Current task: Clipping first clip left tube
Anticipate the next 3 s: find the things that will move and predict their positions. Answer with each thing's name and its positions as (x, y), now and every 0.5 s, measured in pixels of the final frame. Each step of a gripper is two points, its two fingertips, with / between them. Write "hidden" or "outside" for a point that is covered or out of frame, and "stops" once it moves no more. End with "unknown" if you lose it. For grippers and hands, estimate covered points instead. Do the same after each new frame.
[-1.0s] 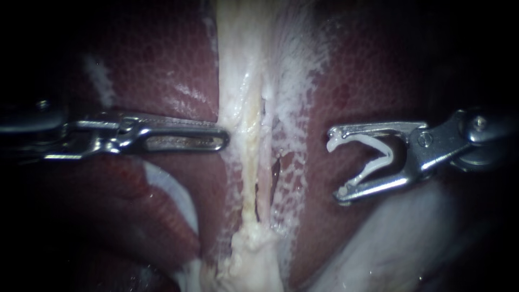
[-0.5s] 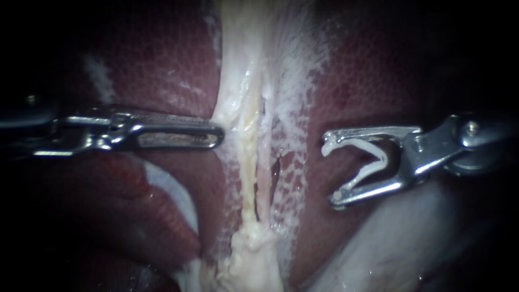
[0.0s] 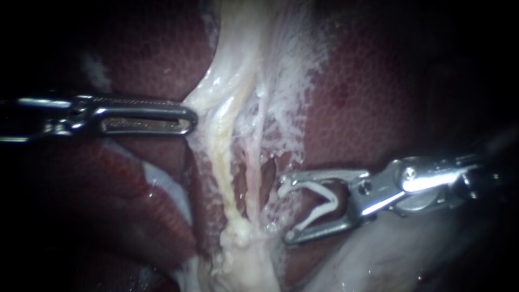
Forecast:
white surgical clip: (310, 205) (269, 214) (260, 214) (246, 222) (230, 230) (221, 230) (218, 229)
left gripper: (195, 118)/(195, 124) (195, 127)/(194, 134) (196, 131)/(195, 137) (197, 132)/(196, 139) (199, 133)/(198, 139) stops
right gripper: (281, 178)/(285, 239) (243, 191)/(244, 247) (235, 193)/(236, 246) (224, 201)/(219, 254) (211, 214)/(206, 263) (202, 217)/(197, 258) (200, 220)/(194, 254)

